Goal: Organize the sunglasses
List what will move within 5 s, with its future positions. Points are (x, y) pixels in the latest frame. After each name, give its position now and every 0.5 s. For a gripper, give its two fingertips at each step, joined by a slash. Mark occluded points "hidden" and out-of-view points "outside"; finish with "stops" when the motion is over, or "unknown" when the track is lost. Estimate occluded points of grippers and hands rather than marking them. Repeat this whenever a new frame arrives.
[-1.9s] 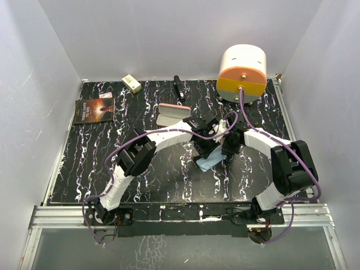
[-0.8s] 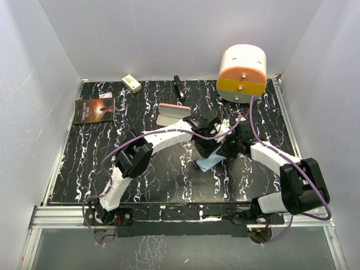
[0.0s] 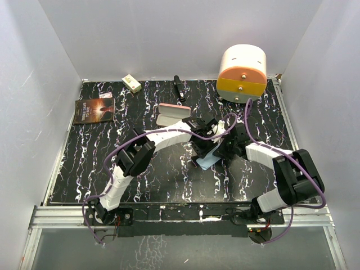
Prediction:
light blue cleaning cloth: (209, 157) (211, 152) (211, 151) (211, 150) (211, 149) (211, 149) (211, 149) (211, 148) (211, 144) stops
robot's left gripper: (201, 155)/(202, 158) (200, 146)/(202, 148) (197, 142)/(199, 145) (196, 144)/(198, 146) (196, 144)/(198, 146) (196, 145)/(197, 147) (195, 145)/(197, 148) (193, 146)/(197, 150) (196, 142)/(199, 146) stops
robot's right gripper: (214, 152)/(214, 153) (216, 145)/(216, 146) (212, 139)/(212, 139) (217, 138)/(217, 139) (213, 140)/(214, 141) (221, 138)/(221, 138) (229, 134)/(229, 134) (216, 142)/(216, 142) (215, 133)/(215, 133) stops

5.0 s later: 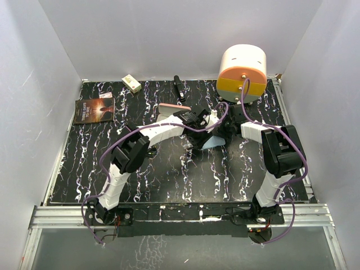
robot's left gripper: (197, 144)/(200, 148) (198, 143)/(202, 149) (199, 142)/(203, 147) (198, 141)/(202, 146) (199, 143)/(199, 143) (198, 140)/(200, 143) (195, 140)/(197, 144) (196, 143)/(196, 143) (193, 140)/(195, 143) (201, 139)/(201, 139) (201, 145)/(201, 145)

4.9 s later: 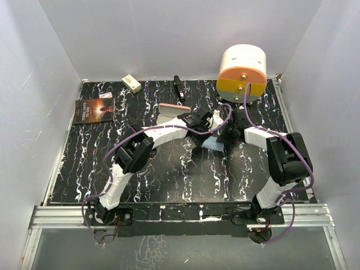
robot's left gripper: (201, 145)/(201, 145) (197, 148)/(197, 148) (191, 141)/(192, 143) (195, 125)/(200, 131) (194, 128)/(200, 135) (195, 129)/(201, 136) (194, 130)/(200, 136) (196, 131)/(201, 137) (198, 133)/(201, 137) (201, 137)/(201, 137) (201, 137)/(201, 137)
robot's right gripper: (218, 139)/(219, 139) (218, 139)/(219, 139) (218, 138)/(219, 139) (224, 128)/(231, 131) (224, 134)/(231, 138) (221, 135)/(228, 139) (221, 136)/(228, 139) (220, 136)/(227, 138) (219, 135)/(225, 138) (221, 137)/(222, 138) (220, 139)/(220, 139)

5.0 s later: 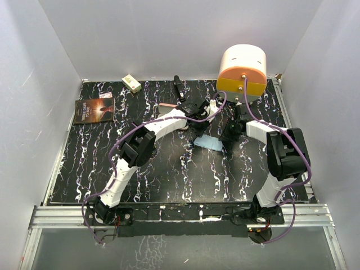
light blue cleaning cloth: (208, 143) (202, 143) (199, 138) (194, 136) (185, 133) (179, 127) (175, 125) (175, 122) stops
robot's left gripper: (201, 137)/(201, 137) (194, 142)/(194, 142) (189, 136)/(189, 136) (185, 130)/(185, 130) (175, 124)/(175, 124) (170, 121)/(170, 121) (164, 116)/(164, 116) (165, 113)/(165, 113) (164, 116)/(164, 116) stops
robot's right gripper: (220, 138)/(221, 139) (211, 133)/(211, 134) (206, 130)/(206, 130) (200, 127)/(201, 127) (195, 125)/(196, 125) (186, 120)/(186, 120) (186, 120)/(186, 120) (186, 118)/(187, 118) stops

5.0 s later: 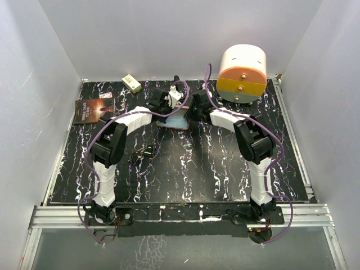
robot's left gripper: (164, 117)/(164, 117) (163, 118)/(163, 118) (163, 117)/(163, 117) (163, 117)/(164, 117) (163, 116)/(164, 117) (163, 118)/(164, 118) (161, 116)/(166, 120) (158, 112)/(165, 117) (139, 106)/(145, 110) (140, 134)/(145, 141) (140, 142)/(144, 149)
robot's right gripper: (186, 115)/(186, 116) (186, 114)/(186, 115) (186, 114)/(186, 114) (186, 114)/(187, 114) (186, 115)/(189, 116) (186, 114)/(190, 116) (186, 115)/(191, 117) (186, 114)/(195, 118) (195, 121)/(205, 125) (196, 140)/(206, 142) (196, 142)/(205, 145)

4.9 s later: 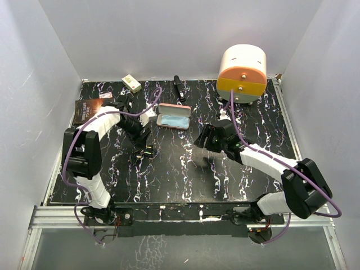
dark sunglasses: (143, 155) (143, 155) (143, 154) (143, 153) (142, 152) (143, 148) (151, 132) (161, 119) (167, 116) (171, 114) (175, 113)
robot's left gripper: (140, 141)/(145, 148) (139, 145)/(144, 153) (138, 143)/(143, 151) (138, 145)/(143, 153) (140, 148)/(142, 152) (142, 149)/(142, 149) (151, 135)/(152, 135) (162, 118)/(162, 118) (167, 115)/(167, 115) (169, 116)/(169, 116) (175, 112)/(175, 113)
robot's right gripper: (196, 142)/(205, 145) (195, 142)/(205, 145) (195, 142)/(205, 145) (195, 142)/(205, 145) (196, 143)/(205, 145) (196, 143)/(205, 145) (197, 143)/(206, 145) (200, 139)/(210, 143) (207, 127)/(207, 127) (205, 121)/(206, 121) (200, 115)/(200, 115)

